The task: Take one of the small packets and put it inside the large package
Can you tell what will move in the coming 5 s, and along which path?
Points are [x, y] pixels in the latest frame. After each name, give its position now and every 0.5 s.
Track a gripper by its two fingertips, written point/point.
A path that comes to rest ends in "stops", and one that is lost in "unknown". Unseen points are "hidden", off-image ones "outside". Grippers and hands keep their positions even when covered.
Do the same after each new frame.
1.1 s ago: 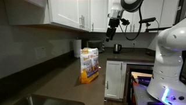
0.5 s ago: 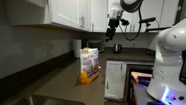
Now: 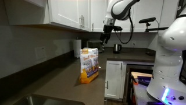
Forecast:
gripper: [106, 44]/[102, 45] [104, 45]/[99, 46] [104, 50]/[99, 52] [104, 56]/[99, 57] [102, 59]/[97, 60] [98, 62]/[93, 62] [96, 63]/[91, 64] [97, 66]/[93, 68] [96, 66]/[94, 68] [95, 65]/[93, 67] [95, 66]/[94, 67]

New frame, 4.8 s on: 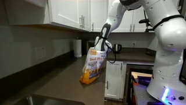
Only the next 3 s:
small pink and white snack packet: hidden hidden hidden [97, 54] [98, 46] [96, 40] [92, 40]
gripper: [95, 66]/[93, 67] [94, 64]/[94, 64] [96, 60]/[96, 60] [97, 53]/[97, 54] [97, 45]/[97, 46] [96, 38]/[96, 38] [91, 38]/[91, 38]

